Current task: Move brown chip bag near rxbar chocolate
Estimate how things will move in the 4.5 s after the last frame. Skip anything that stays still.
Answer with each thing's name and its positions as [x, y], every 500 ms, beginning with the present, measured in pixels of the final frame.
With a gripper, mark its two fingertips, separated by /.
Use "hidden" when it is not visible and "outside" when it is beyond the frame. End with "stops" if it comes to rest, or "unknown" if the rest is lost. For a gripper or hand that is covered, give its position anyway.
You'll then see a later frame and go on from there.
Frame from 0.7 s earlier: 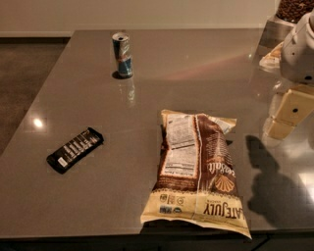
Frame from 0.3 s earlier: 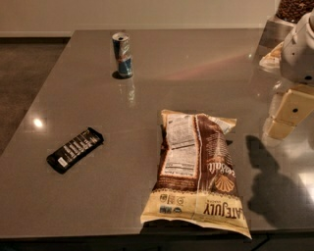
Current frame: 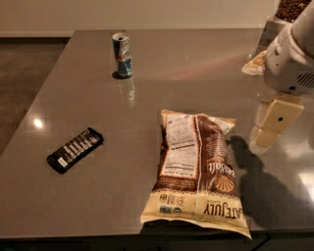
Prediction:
brown chip bag: [196, 172] [196, 172] [196, 173] [195, 173] [195, 171] [188, 162] [162, 155] [135, 147] [116, 140] [113, 140]
robot gripper: [255, 150]/[243, 70] [236, 161]/[214, 84] [224, 169]/[197, 96] [217, 172]/[189, 109] [209, 168]/[188, 124] [196, 152]/[190, 134] [173, 138]/[168, 122] [148, 127]/[146, 112] [128, 119]/[129, 104] [125, 125]/[126, 94]

